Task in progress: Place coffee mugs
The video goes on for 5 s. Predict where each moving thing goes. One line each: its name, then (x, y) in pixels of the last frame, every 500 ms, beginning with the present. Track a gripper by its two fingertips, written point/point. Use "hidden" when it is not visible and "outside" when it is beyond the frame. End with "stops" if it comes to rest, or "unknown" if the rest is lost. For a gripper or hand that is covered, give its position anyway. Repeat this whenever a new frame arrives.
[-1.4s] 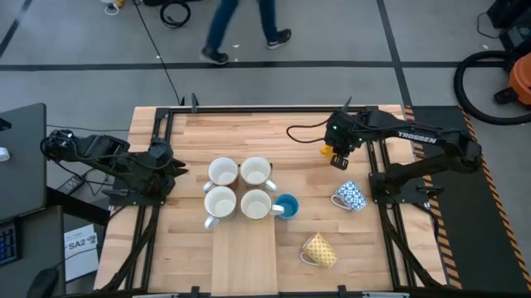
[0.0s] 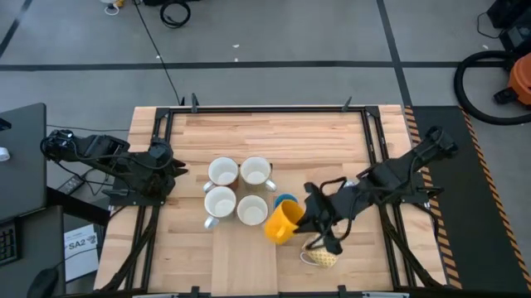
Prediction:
solid yellow mug: (284, 221) (280, 229) (276, 238) (269, 252) (267, 254) (276, 237) (275, 239) (273, 241) (270, 244) (267, 248) (265, 248)
robot's right gripper: (293, 232)/(293, 232) (287, 237)/(287, 236) (288, 248)/(287, 247) (279, 265)/(278, 264) (278, 265)/(277, 264) (283, 249)/(282, 248) (285, 245)/(285, 244) (280, 254)/(280, 253) (277, 257)/(276, 257) (274, 262)/(273, 261) (272, 261)/(272, 260)

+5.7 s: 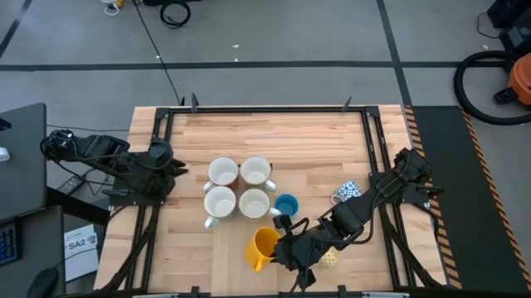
robot's left gripper: (186, 166)/(188, 171) (186, 166)/(188, 171) (186, 166)/(188, 171) (186, 166)/(188, 171) (186, 166)/(188, 171) (195, 173)/(195, 178) (212, 189)/(209, 196) (239, 231)/(234, 239) (259, 259)/(254, 266) (267, 257)/(261, 268) (265, 247)/(258, 260)
robot's right gripper: (271, 260)/(271, 259) (276, 256)/(276, 255) (275, 254)/(274, 252) (275, 255)/(273, 251) (276, 258)/(273, 250) (272, 263)/(269, 255) (290, 243)/(286, 234) (295, 223)/(292, 214) stops

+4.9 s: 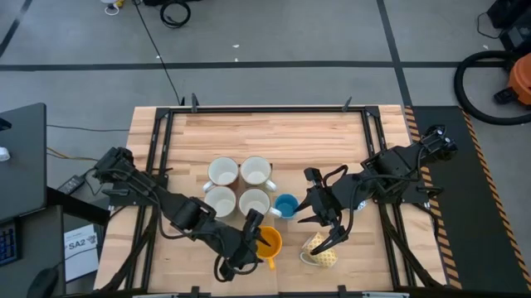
solid yellow mug: (266, 243) (266, 243) (261, 243) (245, 244) (234, 243) (232, 240) stops
robot's left gripper: (267, 248)/(260, 261) (261, 248)/(257, 256) (258, 254)/(258, 255) (240, 261)/(240, 261) (221, 255)/(221, 255) (224, 252)/(223, 252) (224, 250)/(223, 253) (226, 248)/(225, 251) (228, 245)/(224, 253) (229, 247)/(225, 255) (254, 255)/(250, 264)

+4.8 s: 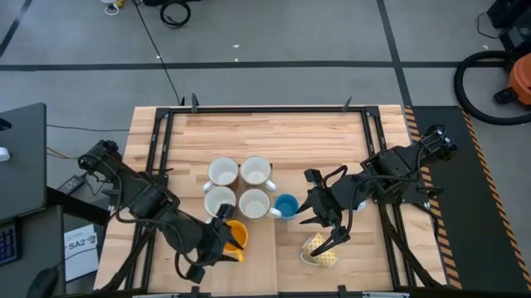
robot's left gripper: (245, 251)/(241, 260) (258, 263)/(255, 271) (249, 260)/(247, 268) (242, 260)/(240, 268) (231, 265)/(228, 273) (235, 269)/(233, 278) (240, 246)/(239, 255) (236, 242)/(235, 251) (236, 245)/(235, 253) (236, 248)/(235, 253) (231, 250)/(230, 252)

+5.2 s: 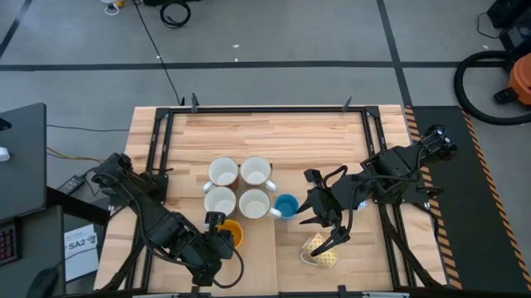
robot's left gripper: (225, 250)/(224, 252) (219, 248)/(219, 250) (221, 247)/(220, 249) (223, 243)/(221, 250) (223, 241)/(220, 251) (204, 240)/(201, 250) (178, 229)/(178, 240) (182, 237)/(183, 246) stops
robot's right gripper: (300, 224)/(297, 215) (300, 224)/(297, 215) (300, 224)/(297, 215) (300, 224)/(297, 215) (300, 224)/(297, 215) (303, 223)/(300, 215) (302, 222)/(302, 214) (299, 205)/(302, 200) (296, 196)/(299, 192) (293, 199)/(296, 195) (295, 202)/(297, 198)

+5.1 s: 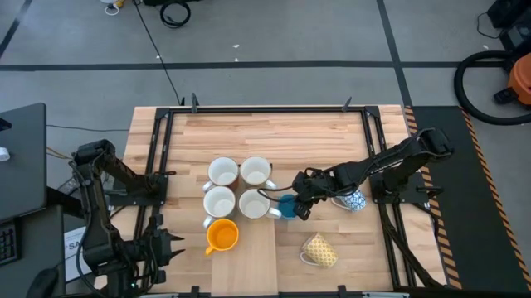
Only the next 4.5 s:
small solid blue mug: (289, 207) (296, 212) stops
robot's right gripper: (296, 202)/(298, 198) (297, 201)/(297, 200) (296, 202)/(296, 200) (295, 204)/(295, 197) (295, 206)/(295, 199) (311, 205)/(314, 199) (309, 207)/(313, 201) (310, 207)/(316, 202) (307, 208)/(313, 203) (307, 210)/(311, 206)

